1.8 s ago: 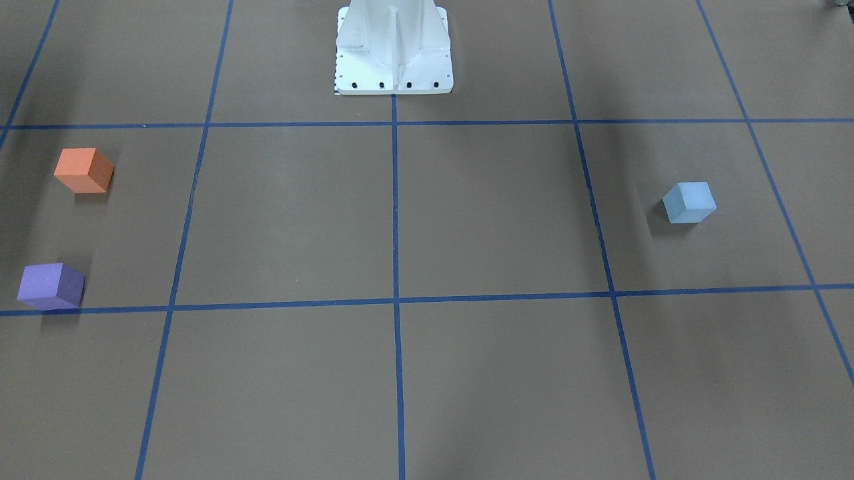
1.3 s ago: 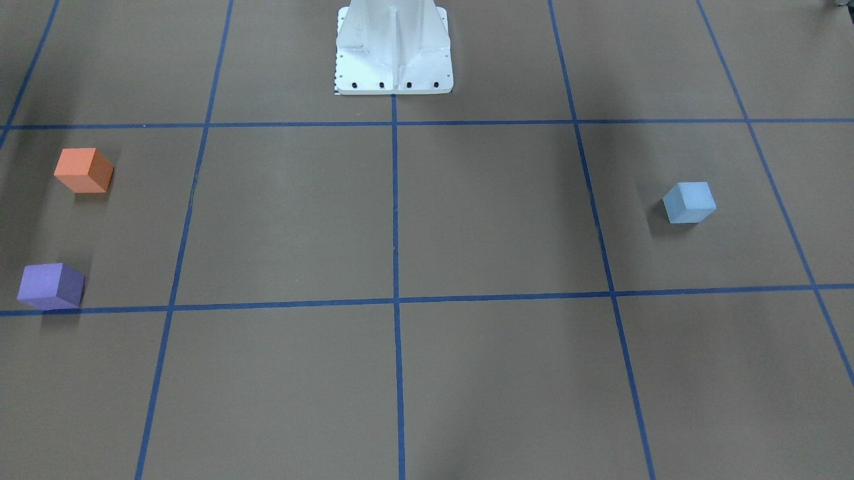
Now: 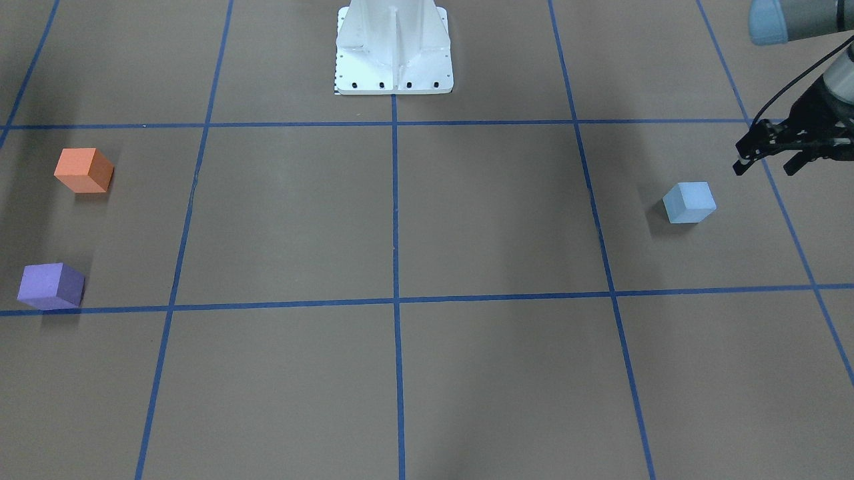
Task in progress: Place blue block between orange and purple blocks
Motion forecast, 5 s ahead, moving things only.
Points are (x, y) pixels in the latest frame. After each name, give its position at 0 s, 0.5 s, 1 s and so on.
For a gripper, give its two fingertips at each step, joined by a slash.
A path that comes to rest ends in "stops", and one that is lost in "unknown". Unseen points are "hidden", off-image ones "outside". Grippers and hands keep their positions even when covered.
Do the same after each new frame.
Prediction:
light blue block: (690, 203) (690, 203) (690, 203) (686, 201) (674, 200) (589, 197) (524, 205) (466, 219) (409, 232) (387, 237) (387, 237)
robot's left gripper: (785, 174)/(737, 173) (740, 199)/(696, 200) (727, 201)/(685, 202) (711, 201)/(670, 201) (686, 196)/(660, 197) (621, 191)/(592, 194) (464, 195)/(433, 196) (403, 220)/(372, 220) (400, 230)/(372, 229) (408, 232)/(369, 230) (409, 219)/(360, 215)

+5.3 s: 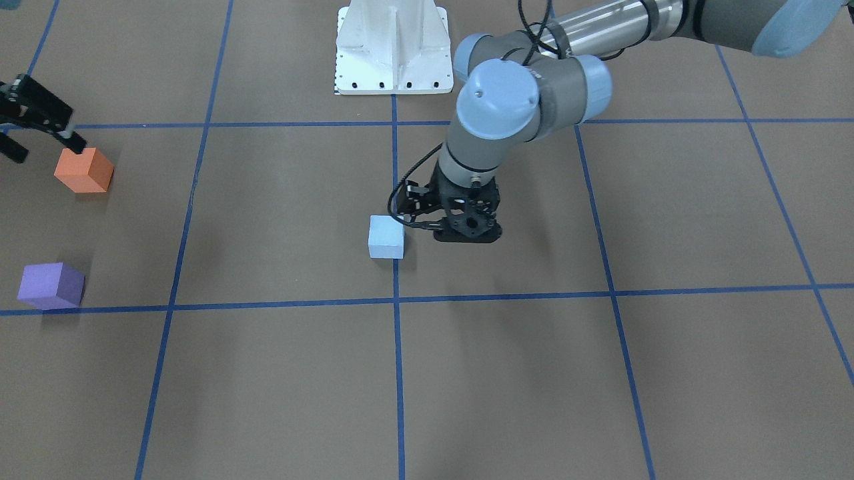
light blue block: (387, 237) (387, 237) (387, 237) (387, 237) (387, 237) (387, 237) (387, 237) (386, 237) (353, 207) (297, 183) (195, 171)
robot's left gripper: (461, 223)/(411, 220) (585, 233)/(535, 228) (692, 230)/(640, 223) (730, 231)/(676, 224) (733, 231)/(679, 224) stops
robot's right gripper: (79, 149)/(23, 158) (288, 141)/(226, 144) (387, 171)/(333, 175) (408, 209)/(360, 211) (409, 222)/(361, 223) (406, 231)/(360, 232) (405, 239)/(359, 241) (402, 245)/(369, 245) (399, 217)/(367, 215) (310, 188)/(273, 188) (221, 177)/(183, 178)

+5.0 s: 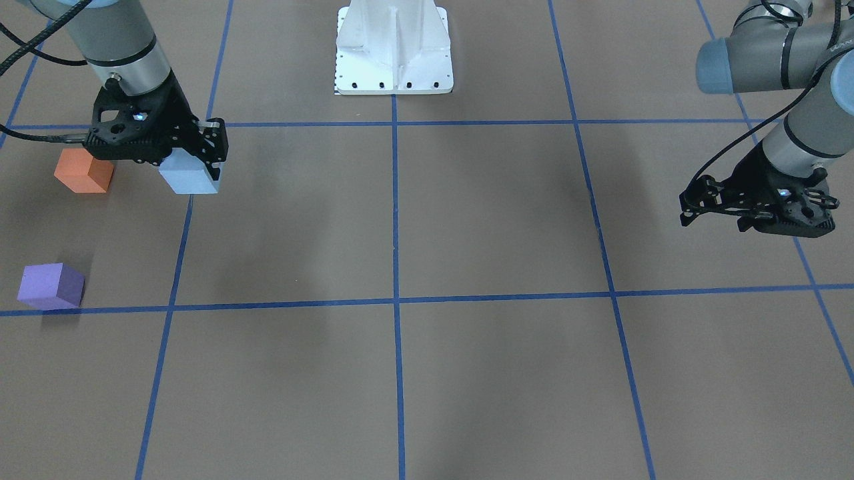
light blue block: (190, 171) (126, 192) (63, 214) (48, 226) (60, 223) (65, 221) (69, 220) stops
robot's left gripper: (737, 227)/(684, 221) (739, 225)/(685, 219) (738, 224)/(684, 218) (737, 224)/(683, 218) (737, 224)/(683, 219) (737, 225)/(684, 219) (737, 225)/(684, 219) (739, 226)/(685, 220) (760, 223)/(705, 217) outside/(806, 201) outside
robot's right gripper: (217, 177)/(179, 178) (131, 193)/(93, 195) (76, 218)/(38, 220) (69, 232)/(32, 233) (83, 227)/(49, 228) (91, 224)/(57, 226) (93, 224)/(54, 225) (97, 219)/(44, 222) (28, 194)/outside outside outside

